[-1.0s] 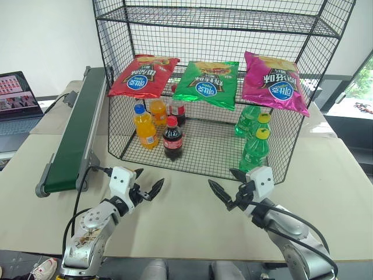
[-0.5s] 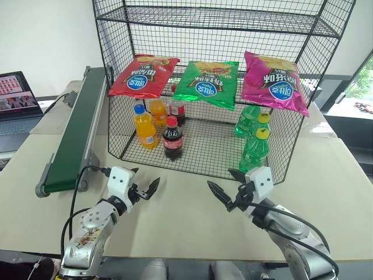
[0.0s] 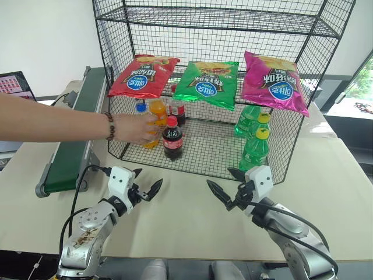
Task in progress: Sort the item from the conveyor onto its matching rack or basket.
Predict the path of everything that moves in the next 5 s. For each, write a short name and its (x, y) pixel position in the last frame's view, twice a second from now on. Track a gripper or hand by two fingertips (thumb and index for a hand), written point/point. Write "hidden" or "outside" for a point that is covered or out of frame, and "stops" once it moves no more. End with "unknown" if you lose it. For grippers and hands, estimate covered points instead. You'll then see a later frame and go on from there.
orange soda bottle with blue cap: (147, 126) (51, 55) (86, 57) (81, 67) (75, 78) (68, 93) (58, 112) (47, 132) (49, 146) (98, 139) (132, 133)
left gripper: (142, 169)/(163, 178) (141, 168)/(162, 178) (140, 168)/(161, 178) (85, 156)/(113, 157) (41, 149)/(73, 141) (24, 145)/(57, 137) (17, 140)/(51, 132) (17, 140)/(50, 132) (29, 141)/(58, 133) (82, 133)/(108, 130) (118, 127)/(141, 127)
right gripper: (206, 179)/(227, 168) (206, 180)/(227, 169) (204, 180)/(224, 169) (191, 168)/(205, 146) (173, 161)/(181, 131) (165, 163)/(169, 127) (162, 159)/(165, 122) (161, 158)/(164, 120) (161, 157)/(166, 120) (164, 154)/(176, 125) (167, 153)/(183, 130)
human hand: (148, 114)/(157, 118) (38, 38)/(54, 41) (83, 45)/(95, 47) outside outside outside outside outside outside outside outside

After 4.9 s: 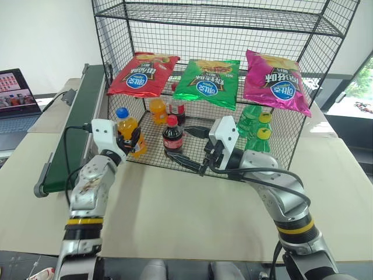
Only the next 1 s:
orange soda bottle with blue cap: (131, 134) (137, 131) (139, 129)
left gripper: (117, 127)/(140, 126) (124, 128)/(147, 129) (126, 151)/(149, 155)
right gripper: (167, 153)/(183, 129) (168, 155)/(185, 133) (183, 167)/(202, 148)

